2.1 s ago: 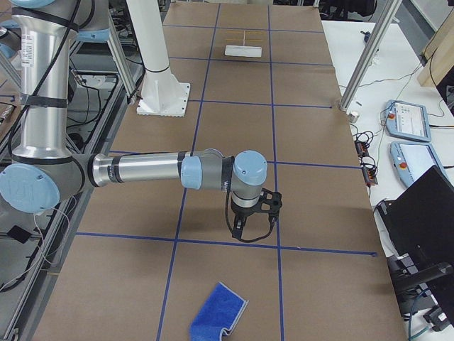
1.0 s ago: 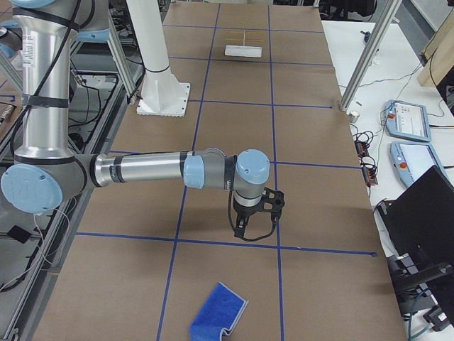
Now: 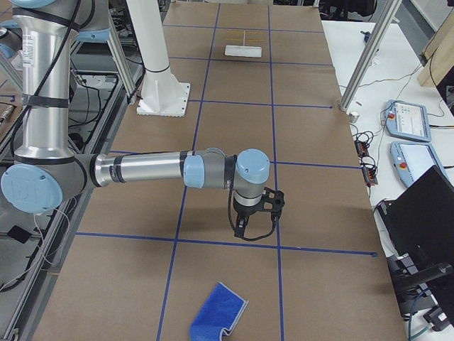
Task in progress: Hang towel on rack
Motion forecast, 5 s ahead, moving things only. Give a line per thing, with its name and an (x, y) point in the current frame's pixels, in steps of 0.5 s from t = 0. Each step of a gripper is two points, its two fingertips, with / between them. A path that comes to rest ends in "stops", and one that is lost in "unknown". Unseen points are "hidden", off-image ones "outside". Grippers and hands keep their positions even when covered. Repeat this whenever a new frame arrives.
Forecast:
robot's right gripper: (246, 210)/(240, 234) (246, 210)/(241, 233) (251, 205)/(248, 228) (250, 204)/(248, 227) (250, 203)/(247, 227) (242, 231)/(243, 254) (233, 254)/(235, 281) (233, 286)/(237, 315) (224, 303)/(226, 334) (212, 315)/outside (203, 321)/outside

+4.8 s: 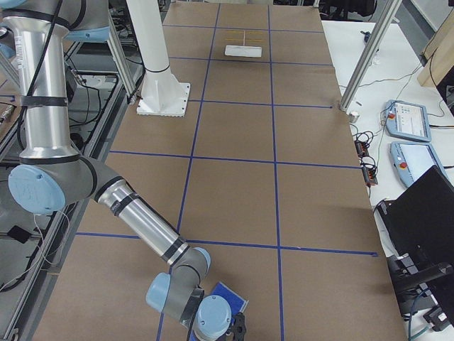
blue towel: (218, 313) (218, 313) (218, 313) (218, 313) (218, 313) (223, 313) (229, 313) (262, 295) (286, 237) (287, 153) (275, 117)
robot's left gripper: outside outside outside outside outside outside outside outside outside/(272, 1) (275, 16)/(280, 22) (272, 38)/(279, 42)
robot's right gripper: (205, 320)/outside (202, 325)/outside (203, 332)/outside (212, 330)/outside (207, 329)/outside (206, 329)/outside (214, 337)/(214, 339) (259, 311)/(259, 312) (293, 225)/(294, 226) (287, 141)/(287, 141) (265, 104)/(265, 105)

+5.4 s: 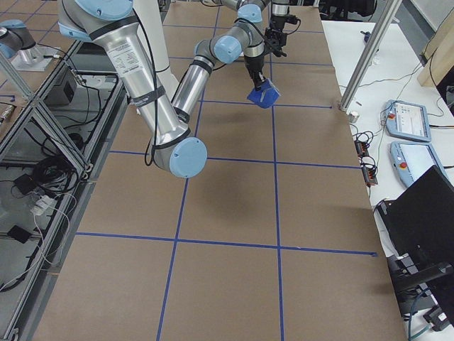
blue towel: (264, 94) (262, 87) (259, 80) (257, 78) (255, 77) (253, 75) (254, 74) (255, 69) (257, 57) (259, 44) (255, 36)
robot's left gripper: (267, 52)/(277, 56) (261, 66)/(271, 69) (257, 71)/(267, 74) (260, 71)/(271, 74) (261, 72)/(271, 74) (262, 74)/(270, 75) (267, 76)/(268, 76) (274, 70)/(275, 70) (278, 50)/(278, 50) (275, 26)/(275, 25) (264, 21)/(264, 21)
robot's right gripper: (258, 90)/(258, 91) (256, 82)/(256, 82) (252, 78)/(252, 79) (248, 77)/(248, 77) (245, 75)/(246, 75) (244, 73)/(245, 74) (242, 72)/(243, 72) (238, 73)/(241, 76) (239, 81)/(248, 93) (256, 105)/(262, 120) (269, 128)/(273, 144)

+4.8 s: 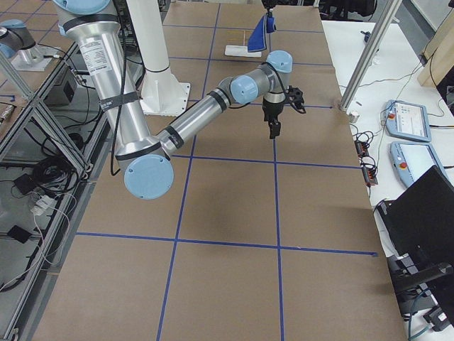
blue towel: (260, 36) (246, 36) (240, 36) stops
robot's left gripper: (268, 20)/(269, 20) (251, 23)/(251, 23) (245, 26)/(245, 26) (243, 27)/(243, 27) (246, 27)/(248, 28) (250, 22)/(255, 25) (256, 9)/(257, 14) (258, 3)/(256, 9) outside/(261, 5) stops
robot's right gripper: (266, 121)/(272, 137) (269, 136)/(272, 154) (269, 137)/(272, 155) (270, 134)/(272, 152) (270, 135)/(272, 153) (270, 139)/(272, 157) (271, 161)/(271, 179) (262, 200)/(263, 223) (247, 222)/(247, 247) (242, 228)/(241, 254) (242, 228)/(241, 254)

